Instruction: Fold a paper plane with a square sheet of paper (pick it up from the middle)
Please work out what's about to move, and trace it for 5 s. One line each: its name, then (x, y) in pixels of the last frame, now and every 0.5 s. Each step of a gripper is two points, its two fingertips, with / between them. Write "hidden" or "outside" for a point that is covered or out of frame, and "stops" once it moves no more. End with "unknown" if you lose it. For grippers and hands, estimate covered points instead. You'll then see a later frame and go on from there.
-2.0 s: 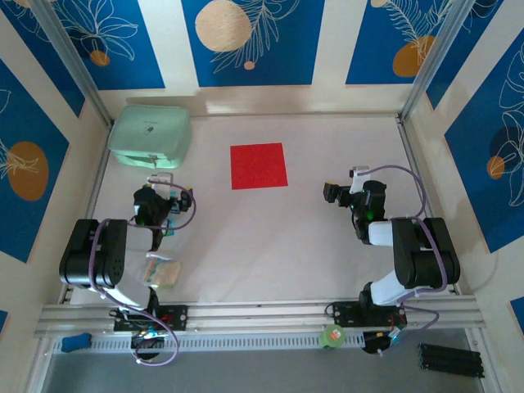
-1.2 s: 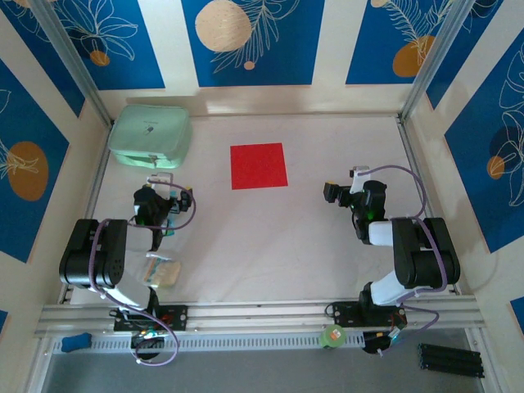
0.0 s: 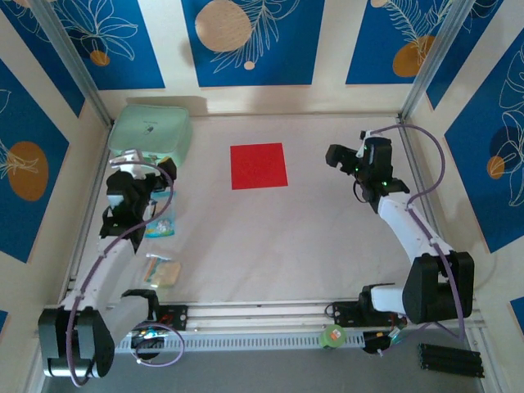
red square paper sheet: (259, 166) (259, 166) (259, 166) (260, 180) (253, 227) stops
robot's left gripper: (138, 165)/(167, 159) (147, 179)/(174, 172) (153, 180)/(179, 175) (159, 183)/(184, 178) (168, 190)/(191, 180) (222, 207)/(249, 205) (239, 218)/(267, 219) (242, 221)/(267, 223) stops
robot's right gripper: (334, 151)/(361, 159) (270, 157)/(293, 164) (257, 160)/(279, 167) (260, 179)/(282, 185) (254, 217)/(277, 229) (293, 177)/(315, 192) (318, 183)/(341, 197) stops

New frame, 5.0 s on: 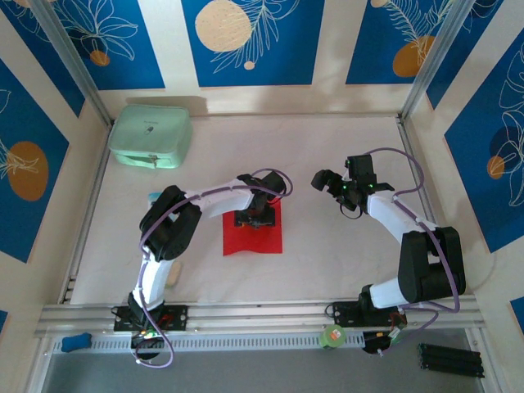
red square paper sheet: (252, 226) (251, 227) (251, 227) (252, 226) (255, 222) (259, 216) (260, 216) (259, 222) stops
robot's left gripper: (244, 224)/(266, 224) (237, 219)/(264, 219) (240, 224)/(263, 223) (243, 224)/(261, 223) (258, 224)/(264, 223) (263, 206)/(267, 203) (252, 215)/(257, 214) (249, 221)/(254, 220) stops
robot's right gripper: (318, 183)/(340, 196) (318, 183)/(340, 197) (318, 183)/(340, 197) (318, 183)/(340, 197) (318, 183)/(341, 196) (304, 186)/(319, 195) (282, 204)/(291, 208) (272, 213)/(277, 215) (275, 209)/(279, 211) (279, 207)/(283, 210) (279, 207)/(283, 210)

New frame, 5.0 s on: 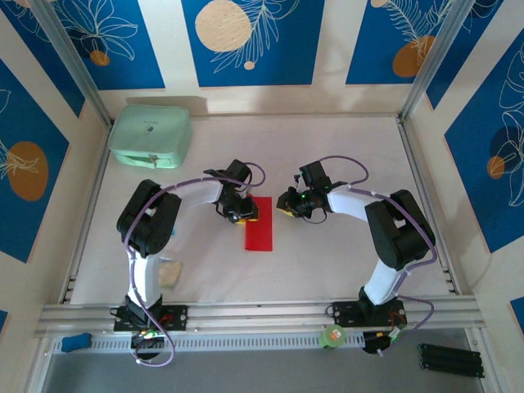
robot's left gripper: (246, 222)/(253, 221) (245, 223)/(253, 221) (244, 224)/(252, 222) (244, 224)/(253, 222) (245, 223)/(253, 222) (245, 224)/(253, 222) (245, 222)/(253, 221) (245, 222)/(257, 220) (233, 214)/(244, 213) (255, 220)/(259, 219) (249, 226)/(253, 226)
robot's right gripper: (279, 207)/(283, 210) (279, 208)/(283, 210) (277, 209)/(281, 211) (269, 216)/(272, 217) stops

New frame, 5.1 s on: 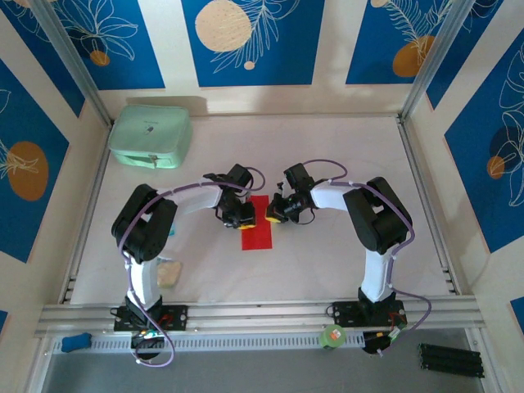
robot's left gripper: (249, 227)/(252, 226) (246, 229)/(249, 228) (234, 233)/(237, 232) (249, 222)/(252, 221) (246, 234)/(248, 233) (238, 234)/(240, 234) (249, 236)/(251, 235) (241, 246)/(242, 246) (246, 233)/(246, 233) (242, 248)/(243, 248) (247, 224)/(247, 224)

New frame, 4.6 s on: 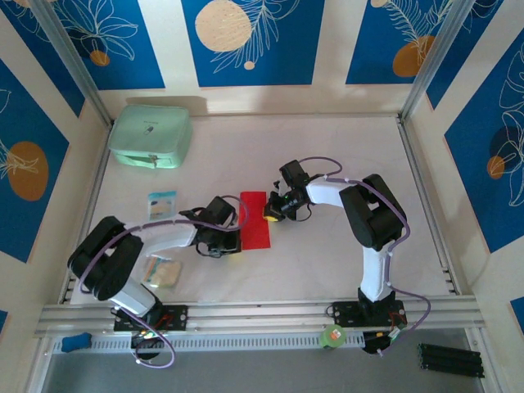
robot's left gripper: (239, 250)/(239, 250) (249, 220)/(249, 220) (247, 215)/(247, 215) (232, 211)/(232, 210) (252, 204)/(253, 204) (241, 204)/(243, 203) (237, 191)/(239, 190) (240, 204)/(242, 203) (227, 196)/(229, 195) (241, 198)/(243, 197) (230, 196)/(232, 194)

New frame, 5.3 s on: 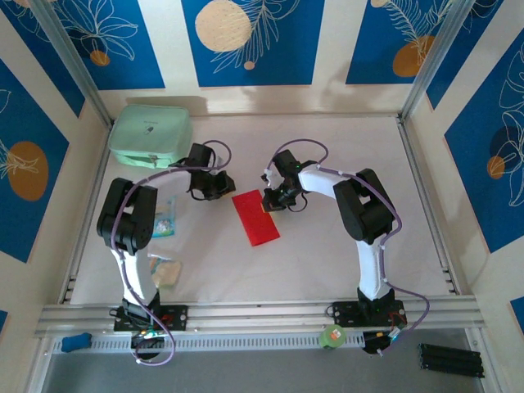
robot's left gripper: (232, 192)/(235, 191) (238, 203)/(239, 202) (239, 203)/(239, 203) (239, 203)/(239, 203) (239, 203)/(239, 203) (239, 203)/(239, 203) (239, 202)/(240, 202) (244, 200)/(246, 199) (242, 208)/(244, 208) (229, 197)/(231, 196) (230, 191)/(233, 189)
robot's right gripper: (266, 212)/(266, 212) (266, 213)/(266, 212) (247, 211)/(248, 211) (243, 223)/(243, 223) (245, 226)/(245, 226) (253, 240)/(253, 240) (260, 243)/(260, 243) (262, 219)/(262, 219) (264, 222)/(264, 222) (264, 223)/(264, 223) (260, 216)/(260, 216)

